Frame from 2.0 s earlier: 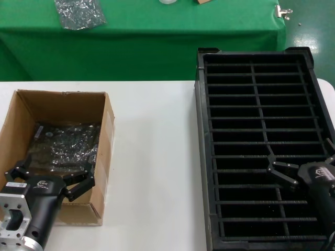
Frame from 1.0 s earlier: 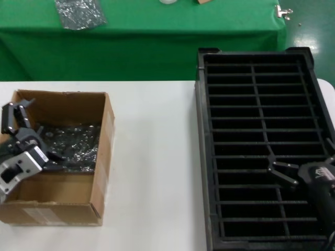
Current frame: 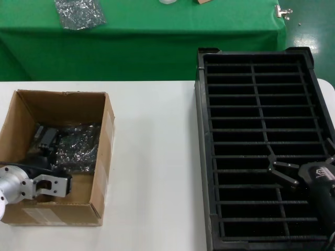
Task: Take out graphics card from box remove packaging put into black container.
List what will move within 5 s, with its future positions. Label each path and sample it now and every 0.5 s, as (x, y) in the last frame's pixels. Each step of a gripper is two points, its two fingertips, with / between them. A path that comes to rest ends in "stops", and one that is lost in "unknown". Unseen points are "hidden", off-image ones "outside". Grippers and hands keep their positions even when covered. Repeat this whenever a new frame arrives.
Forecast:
translucent grey anti-static bag: (64, 148) (65, 147) (65, 146) (65, 142) (64, 139) (63, 138) (52, 115) (68, 90) (95, 103) (96, 106) (96, 106)
graphics card with silver bracket: (68, 147) (68, 147) (69, 145) (68, 142) (68, 140) (65, 139) (53, 117) (65, 93) (89, 104) (91, 107) (91, 107)
robot's left gripper: (66, 136)/(62, 179) (64, 127)/(60, 167) (64, 131)/(61, 161) (63, 137)/(62, 150) (63, 139)/(63, 145) (63, 130)/(63, 133) (48, 102)/(48, 105) (50, 76)/(51, 79) (80, 90)/(81, 93) stops
robot's right gripper: (269, 150)/(325, 141) (269, 150)/(325, 141) (269, 150)/(325, 141) (269, 150)/(325, 141) (269, 150)/(325, 141) (269, 150)/(325, 141) (269, 150)/(325, 141) (269, 150)/(325, 141) (269, 150)/(325, 141) (241, 140)/(294, 127) (176, 130)/(226, 103)

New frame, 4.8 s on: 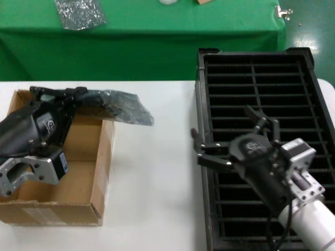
robot's right gripper: (194, 132)/(246, 110) (168, 122)/(212, 96) (158, 122)/(187, 101) (150, 125)/(160, 116) (140, 124)/(143, 121) (131, 126)/(133, 124) (149, 119)/(151, 117) (141, 120)/(143, 117) (131, 123)/(134, 120) (122, 133)/(124, 131) (133, 124)/(135, 122)

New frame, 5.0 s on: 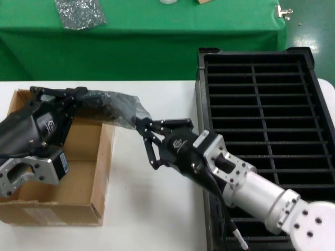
translucent grey anti-static bag: (95, 108) (95, 108) (93, 109) (91, 108) (87, 106) (84, 106) (86, 108) (86, 106) (85, 104) (84, 102) (90, 96)
graphics card with silver bracket: (91, 109) (91, 109) (90, 110) (87, 109) (84, 107) (82, 106) (82, 106) (84, 106) (87, 106) (90, 106) (146, 112)
robot's right gripper: (133, 124)/(135, 122) (125, 115)/(127, 112) (120, 124)/(122, 120) (115, 123)/(121, 115) (108, 125)/(115, 116) (106, 123)/(109, 120) (108, 129)/(115, 122) (100, 124)/(111, 114) (101, 120)/(107, 115) (117, 121)/(122, 116) (167, 127)/(171, 121)

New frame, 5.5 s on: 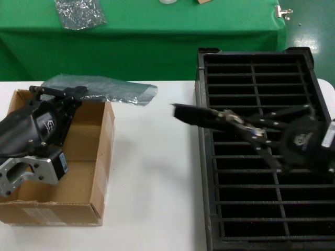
graphics card with silver bracket: (216, 120) (246, 126) (237, 123) (234, 145) (260, 170) (266, 180) (265, 181) (264, 184) (263, 187) stops
robot's right gripper: (239, 130)/(243, 122) (270, 132)/(272, 125) (267, 130)/(270, 122) (250, 146)/(250, 138) (286, 168)/(284, 159) (291, 175)/(290, 167) (288, 178)/(286, 170) (289, 180)/(287, 172) (288, 182)/(286, 175) (287, 184)/(285, 176) (287, 179)/(285, 171)

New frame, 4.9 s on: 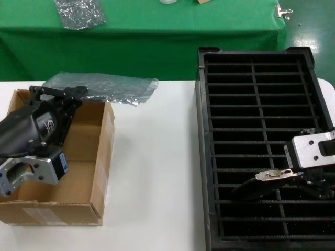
translucent grey anti-static bag: (99, 88) (99, 88) (99, 88) (99, 88) (107, 93) (142, 118) (150, 145) (158, 171) (157, 180) (152, 190) (151, 192)
graphics card with silver bracket: (263, 186) (260, 187) (249, 192) stops
robot's left gripper: (81, 91)/(82, 94) (81, 91)/(82, 94) (81, 91)/(82, 94) (81, 91)/(82, 94) (88, 97)/(89, 100) (123, 135)/(125, 137) (137, 167)/(140, 168) (146, 159)/(152, 160) (115, 121)/(135, 128) (95, 95)/(133, 112) (90, 95)/(142, 118)
robot's right gripper: (287, 179)/(285, 172) (282, 182)/(280, 174) (277, 184)/(273, 172) (282, 182)/(274, 153) (287, 191)/(274, 141) (291, 196)/(275, 135) (292, 198)/(275, 134) (292, 198)/(275, 134) (292, 198)/(275, 134) (251, 202)/(238, 138) (185, 196)/(185, 129)

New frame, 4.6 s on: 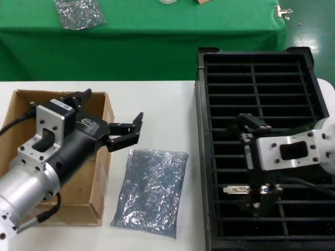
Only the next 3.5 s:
robot's left gripper: (95, 94)/(136, 114) (89, 96)/(142, 119) (76, 104)/(133, 123) (57, 122)/(114, 134) (33, 151)/(91, 155) (29, 158)/(86, 160) stops
robot's right gripper: (236, 203)/(225, 138) (175, 192)/(179, 124) (155, 157)/(183, 96) (190, 128)/(237, 89) (255, 142)/(310, 128) (269, 150)/(325, 141) stops

